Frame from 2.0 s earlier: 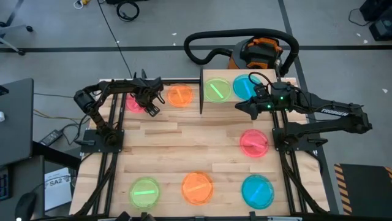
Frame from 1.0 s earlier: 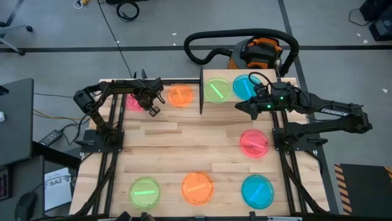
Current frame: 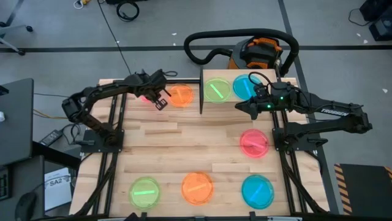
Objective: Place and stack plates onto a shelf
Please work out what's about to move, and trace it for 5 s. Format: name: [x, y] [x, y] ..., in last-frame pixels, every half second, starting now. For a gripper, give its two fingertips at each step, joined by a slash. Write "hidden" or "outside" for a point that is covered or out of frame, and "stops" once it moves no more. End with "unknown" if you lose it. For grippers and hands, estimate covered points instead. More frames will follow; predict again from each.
pink plate: [148, 91] [167, 72] [185, 66] [203, 69] [215, 81] [220, 87] [220, 87] [219, 89] stops
robot's left gripper: [157, 97]/[157, 97] [168, 81]/[168, 81] [182, 76]/[182, 76] [198, 83]/[198, 83] [211, 96]/[211, 96] [212, 100]/[212, 100] [211, 99]/[211, 100] [211, 98]/[211, 100] [209, 90]/[210, 95] [211, 91]/[211, 97] [207, 93]/[208, 99]

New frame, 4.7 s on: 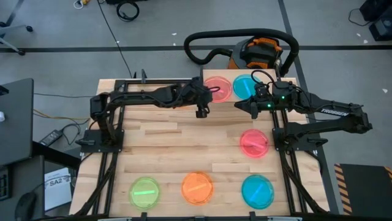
robot's left gripper: [211, 92]/[212, 98] [201, 95]/[202, 101] [193, 105]/[194, 111] [195, 110]/[195, 116] stops
robot's right gripper: [234, 105]/[235, 104] [235, 114]/[235, 112] [238, 128]/[237, 127] [244, 132]/[244, 129] [257, 128]/[259, 125] [260, 132]/[262, 129] [258, 131]/[260, 129] [258, 130]/[262, 126] [253, 130]/[256, 126] [254, 132]/[257, 128] [254, 136]/[256, 132]

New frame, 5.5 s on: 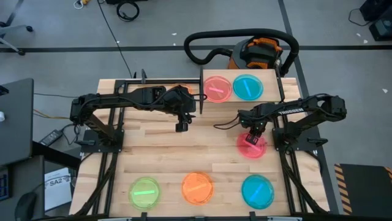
pink plate: [252, 144] [251, 145] [249, 142] [245, 129] [245, 110] [249, 92] [249, 83] stops
robot's right gripper: [255, 135]/[255, 134] [256, 135]/[256, 135] [254, 131]/[254, 131] [251, 120]/[251, 120] [251, 97]/[251, 97] [260, 84]/[260, 84] [261, 74]/[261, 74] stops

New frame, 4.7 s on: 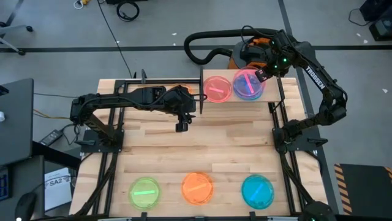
robot's left gripper: [195, 110]/[195, 116] [195, 110]/[195, 116] [195, 110]/[195, 116] [195, 110]/[195, 116] [190, 96]/[191, 101] [167, 72]/[170, 76] [155, 76]/[159, 78] [160, 87]/[164, 88] [162, 91]/[165, 91] [166, 95]/[170, 96] [167, 96]/[171, 96]

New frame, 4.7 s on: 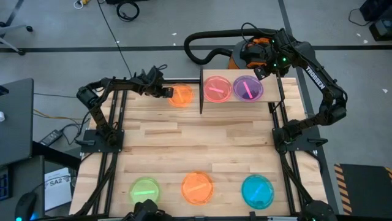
robot's left gripper: [166, 95]/[170, 95] [167, 97]/[171, 97] [168, 99]/[172, 99] [167, 100]/[171, 100] [168, 99]/[172, 98] [168, 100]/[172, 99] [169, 100]/[170, 100] [170, 97]/[170, 97] [171, 92]/[171, 92] [165, 90]/[165, 90] [159, 94]/[159, 94]
robot's right gripper: [258, 74]/[261, 72] [258, 74]/[261, 72] [258, 74]/[261, 72] [258, 74]/[261, 72] [258, 74]/[261, 72] [258, 74]/[261, 72] [258, 74]/[261, 72] [258, 74]/[261, 73] [258, 74]/[261, 73] [257, 75]/[259, 73] [237, 81]/[239, 79]

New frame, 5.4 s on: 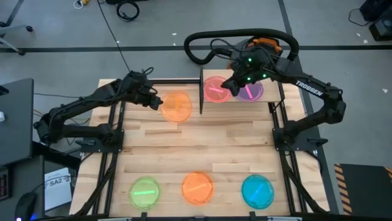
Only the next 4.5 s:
orange plate: [176, 106] [179, 112] [181, 118] [182, 125] [183, 126] stops
robot's left gripper: [163, 102]/[163, 102] [167, 108]/[167, 108] [169, 112]/[169, 112] [169, 117]/[170, 117] [170, 118]/[170, 118] [171, 117]/[171, 117] stops
robot's right gripper: [221, 87]/[222, 85] [210, 95]/[212, 93] [190, 113]/[191, 111] [188, 107]/[190, 104] [191, 108]/[193, 105] [192, 113]/[193, 110] [194, 116]/[196, 113] [196, 120]/[198, 118] stops

